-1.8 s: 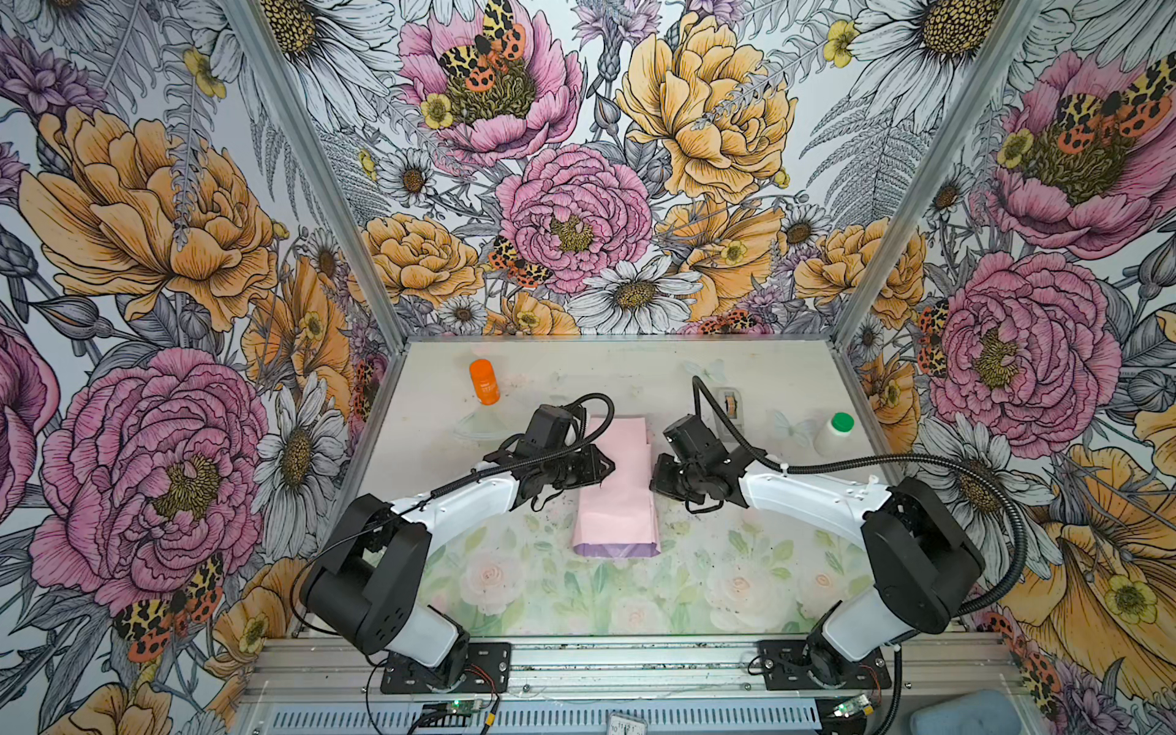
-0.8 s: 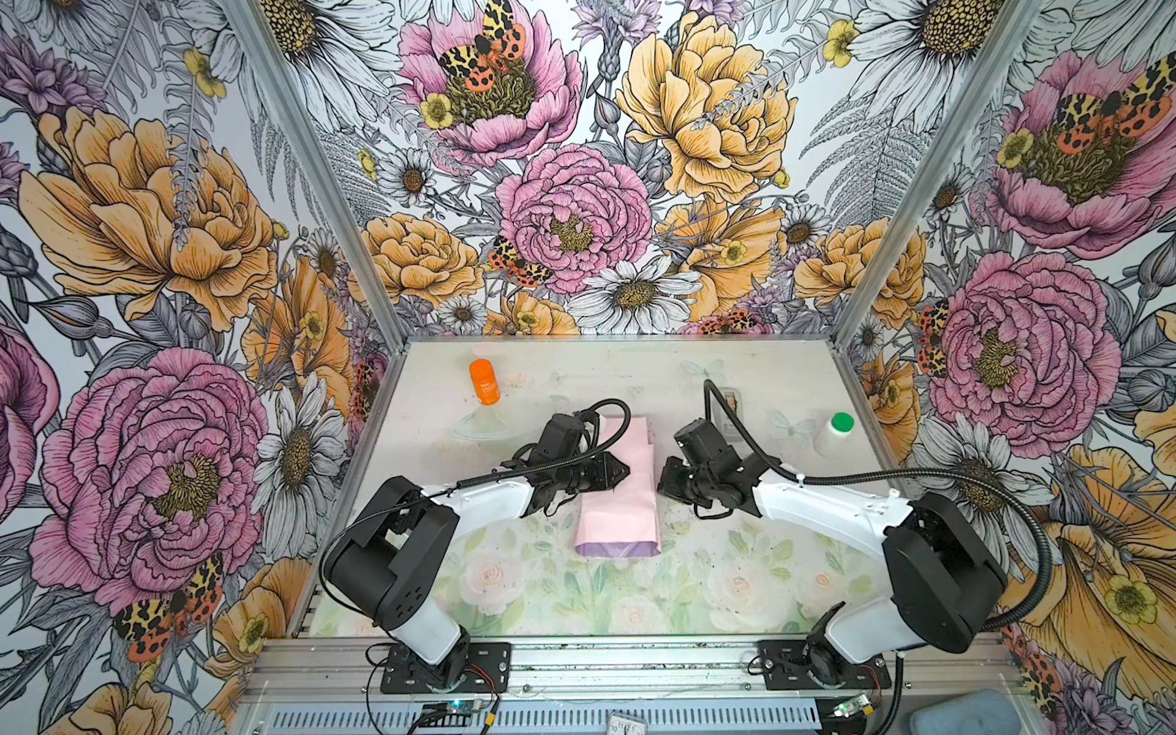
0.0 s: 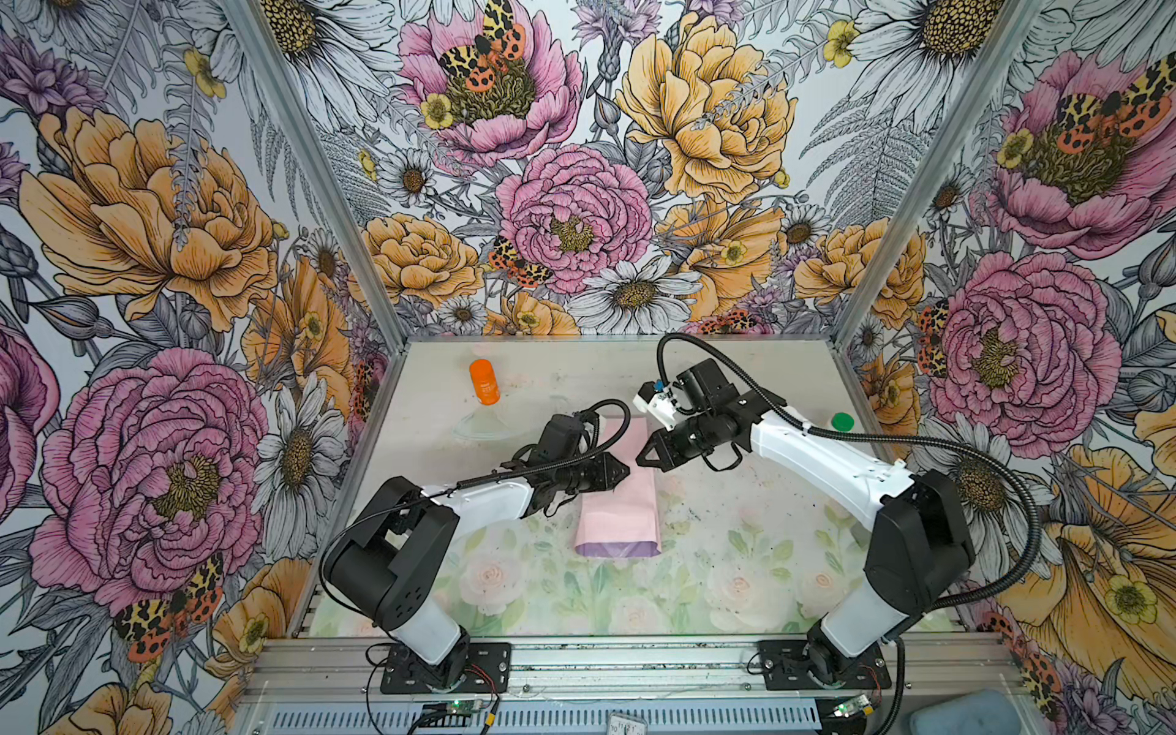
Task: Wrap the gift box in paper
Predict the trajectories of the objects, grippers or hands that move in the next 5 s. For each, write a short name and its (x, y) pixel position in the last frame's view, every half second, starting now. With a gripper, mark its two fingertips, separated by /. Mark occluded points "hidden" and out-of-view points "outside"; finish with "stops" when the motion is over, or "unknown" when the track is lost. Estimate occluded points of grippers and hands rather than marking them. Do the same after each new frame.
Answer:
robot's right gripper: (639, 461)/(640, 461) (648, 482)/(649, 482) (655, 489)/(655, 489) (659, 489)/(659, 489) (659, 477)/(659, 477) (647, 466)/(648, 466) (654, 471)/(654, 471) (657, 480)/(657, 479) (650, 469)/(650, 469) (646, 477)/(646, 477) (656, 483)/(657, 483)

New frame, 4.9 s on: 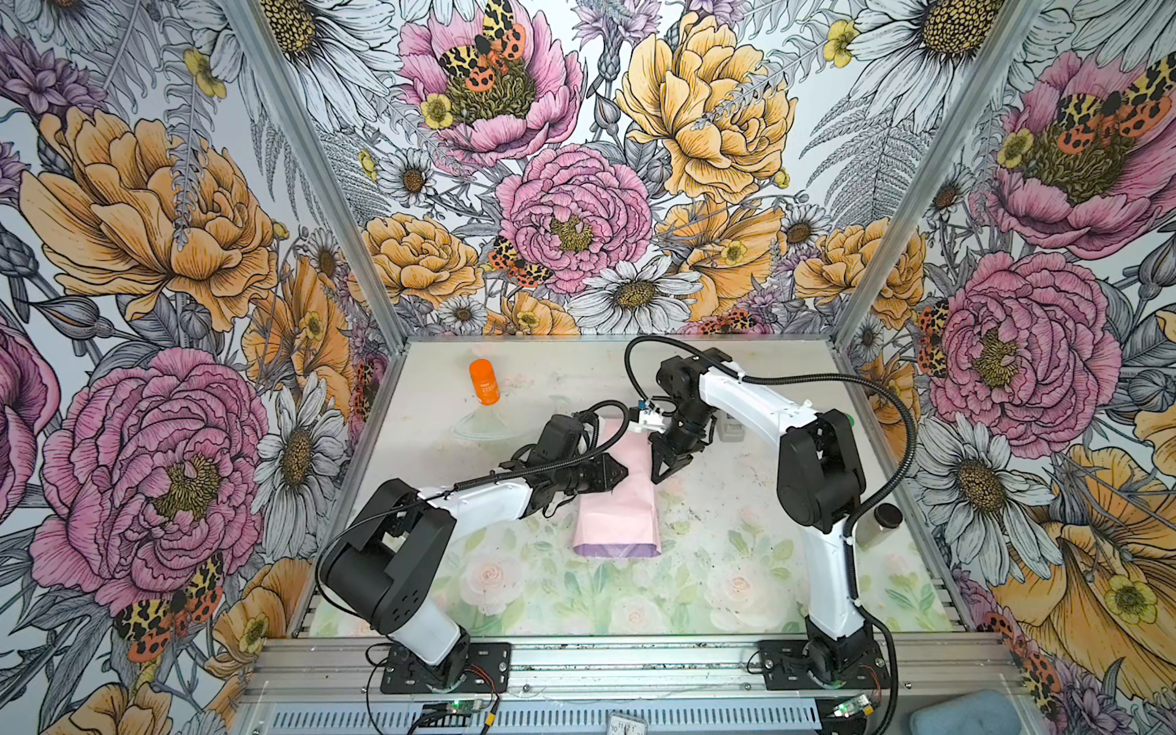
robot's right gripper: (656, 482)/(656, 482) (656, 485)/(657, 485) (656, 485)/(658, 485) (657, 480)/(663, 478) (658, 481)/(666, 478) (683, 464)/(694, 462) (656, 466)/(672, 468) (650, 466)/(667, 470) (647, 469)/(661, 473) (649, 471)/(650, 471) (649, 472)/(651, 472)

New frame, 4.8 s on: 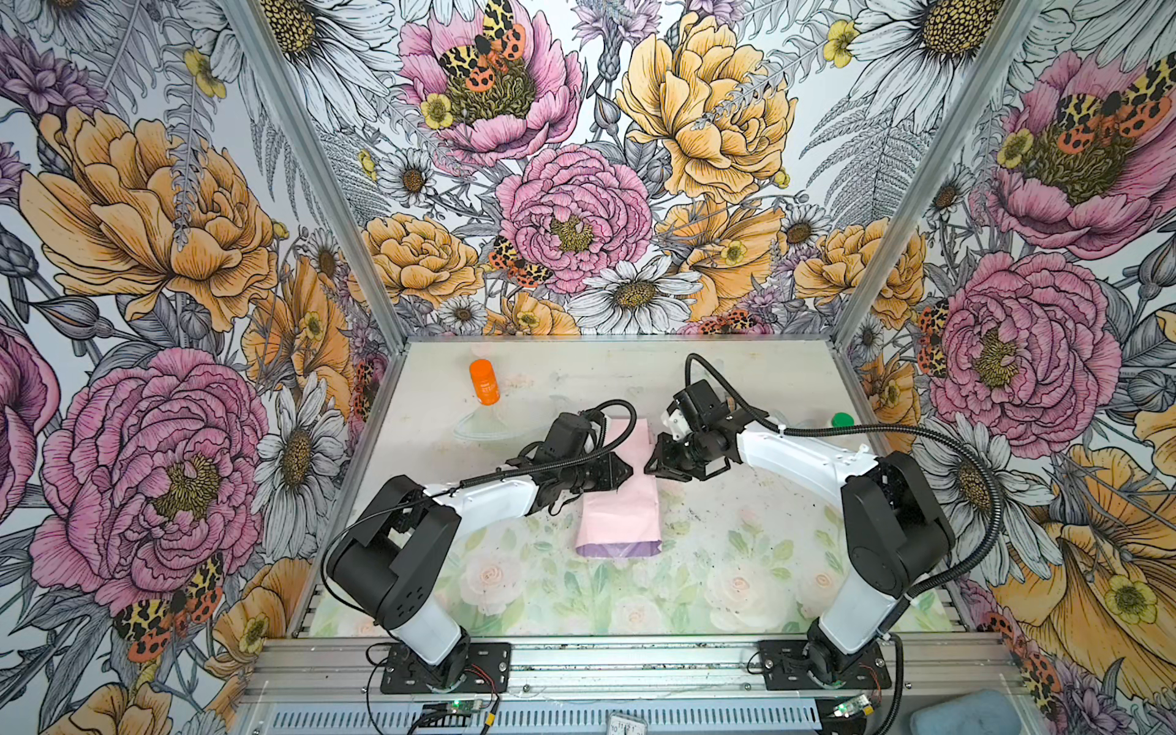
gift box in pink wrapping paper: (617, 485) (617, 485) (617, 485) (617, 485) (616, 485) (620, 482) (636, 471) stops
robot's left gripper: (626, 473)/(632, 473) (620, 467)/(635, 466) (570, 469)/(588, 463) (563, 483)/(581, 475) (568, 483)/(586, 475) (585, 488)/(601, 481) (604, 463)/(619, 457) (584, 452)/(606, 447) (572, 482)/(600, 487) (579, 486)/(613, 495) (580, 494)/(613, 503)
robot's right gripper: (646, 471)/(654, 473) (651, 465)/(668, 471) (644, 459)/(661, 466) (644, 460)/(650, 462) (646, 461)/(663, 467) (642, 478)/(652, 481) (655, 462)/(671, 468) (678, 455)/(702, 458) (674, 480)/(695, 478) (657, 500)/(681, 494) (657, 504)/(680, 498)

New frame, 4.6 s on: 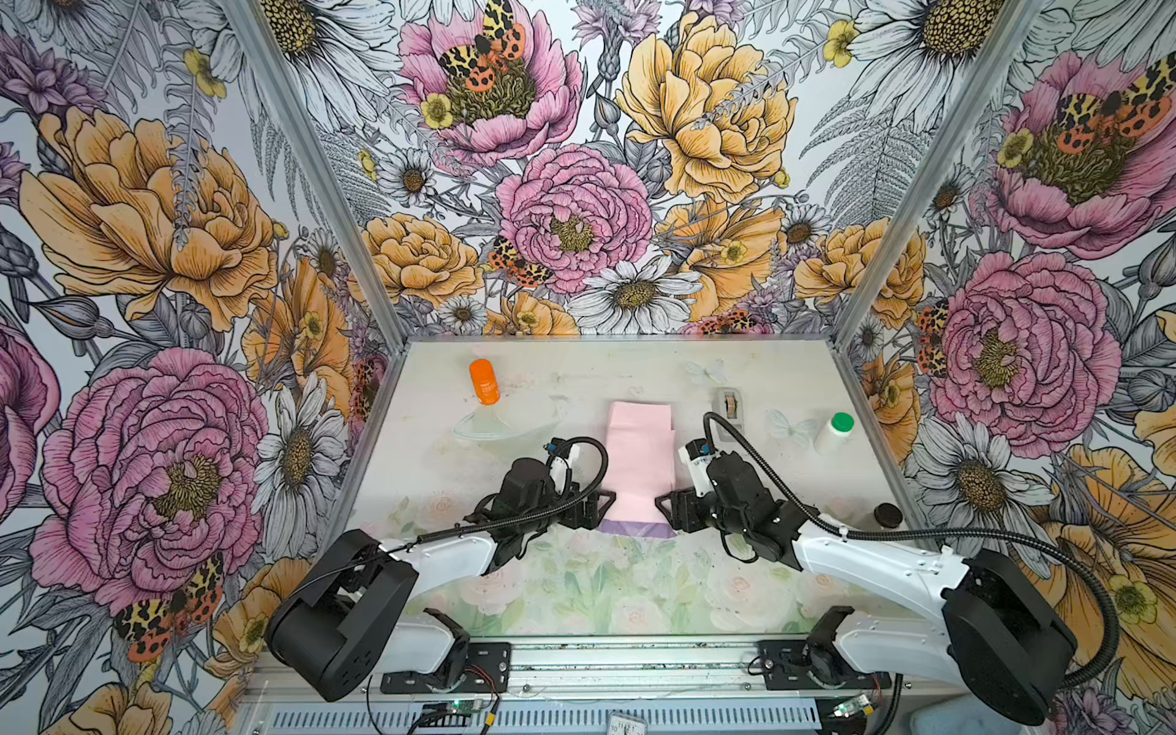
robot's left gripper: (581, 487)/(614, 497) (578, 493)/(611, 502) (578, 494)/(611, 502) (580, 493)/(612, 502) (575, 469)/(612, 478) (576, 445)/(608, 446) (595, 444)/(622, 442) (609, 437)/(640, 436) (593, 467)/(625, 474) (592, 493)/(618, 500) (596, 497)/(616, 500)
robot's right gripper: (657, 502)/(681, 496) (659, 504)/(682, 498) (665, 495)/(683, 492) (668, 490)/(685, 488) (666, 492)/(691, 489) (676, 439)/(700, 442) (664, 447)/(685, 452) (668, 448)/(690, 453) (676, 499)/(700, 494) (671, 494)/(691, 489) (667, 495)/(681, 492)

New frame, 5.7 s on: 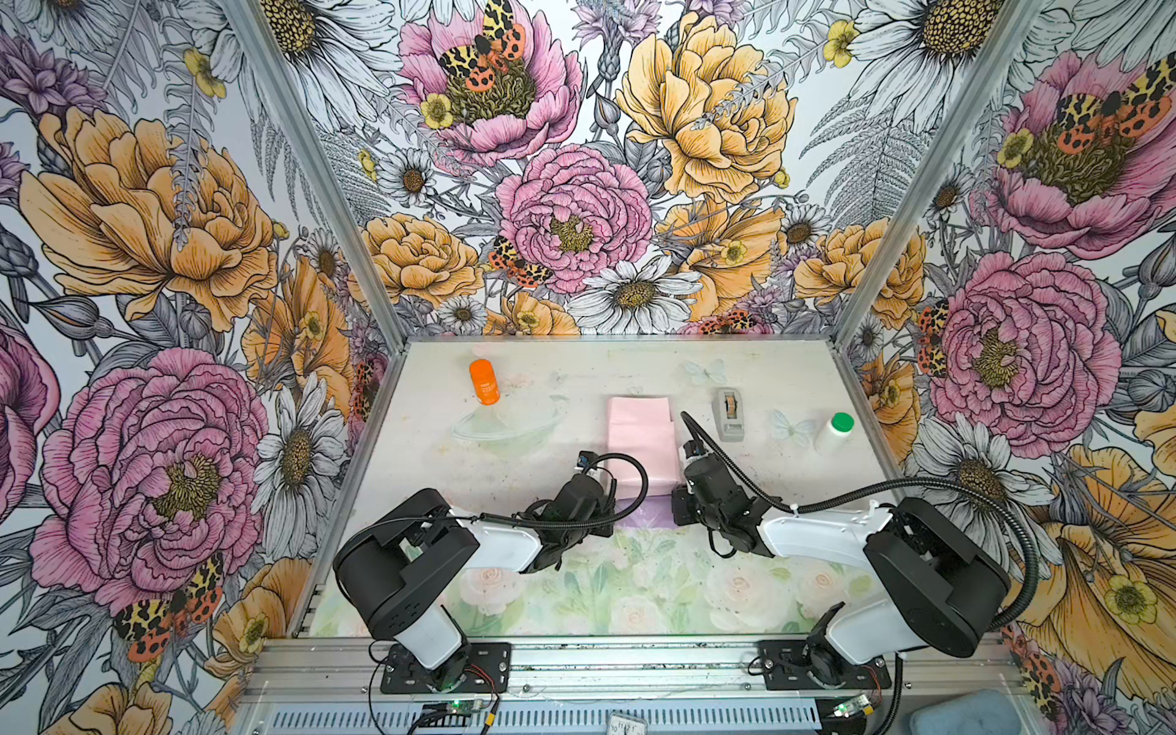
robot's left gripper: (605, 501)/(614, 502) (605, 500)/(613, 502) (594, 473)/(632, 489) (620, 440)/(641, 481) (644, 442)/(651, 485) (645, 444)/(651, 481) (640, 450)/(645, 481) stops
robot's right gripper: (673, 494)/(678, 494) (671, 495)/(677, 494) (679, 495)/(696, 494) (693, 483)/(707, 486) (692, 486)/(706, 490) (690, 488)/(704, 492) (692, 487)/(705, 492) (686, 487)/(699, 491) (667, 494)/(677, 496) (670, 492)/(677, 494) (662, 496)/(666, 497)

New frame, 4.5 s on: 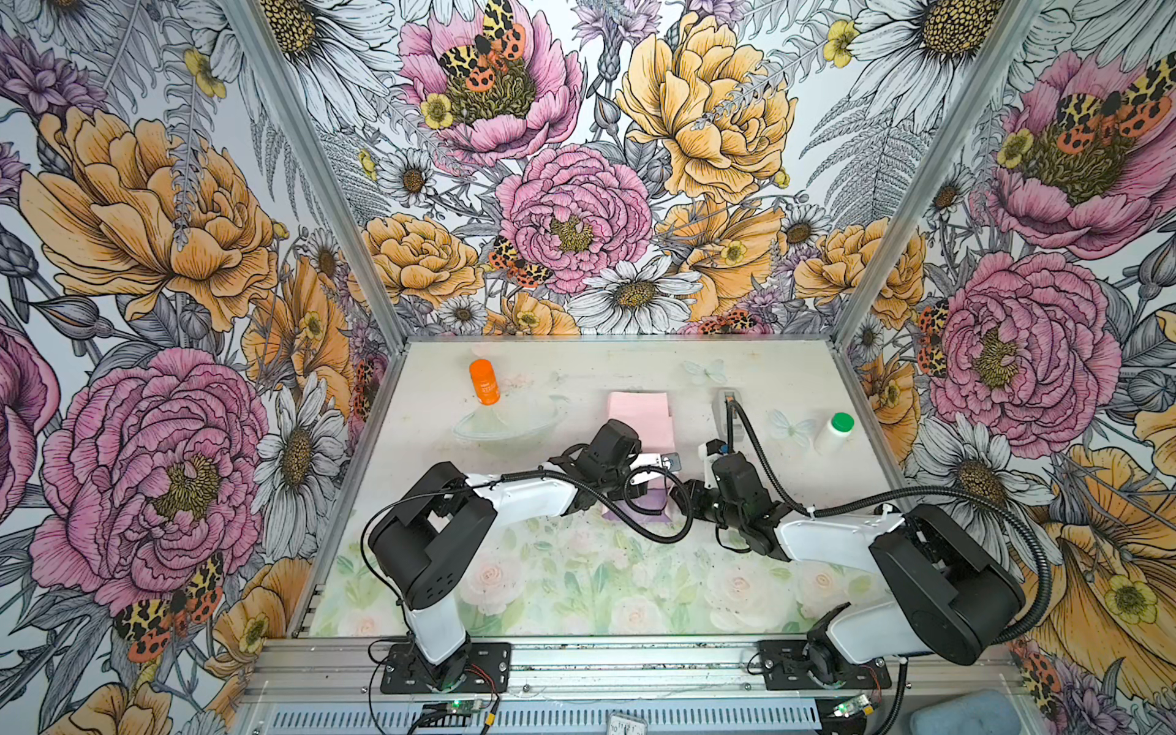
robot's left gripper: (640, 453)/(645, 479) (640, 454)/(645, 479) (640, 454)/(646, 479) (640, 454)/(646, 479) (638, 454)/(644, 479) (638, 454)/(644, 478) (638, 454)/(644, 478) (637, 453)/(644, 478) (638, 454)/(644, 478) (633, 424)/(651, 459) (568, 406)/(600, 412)
robot's right gripper: (670, 492)/(677, 494) (662, 496)/(666, 497) (654, 493)/(659, 494) (655, 498)/(663, 499) (667, 499)/(669, 499) (655, 490)/(656, 490) (652, 494)/(653, 494) (662, 494)/(663, 494) (647, 491)/(648, 491) (667, 483)/(675, 486) (673, 453)/(691, 457)

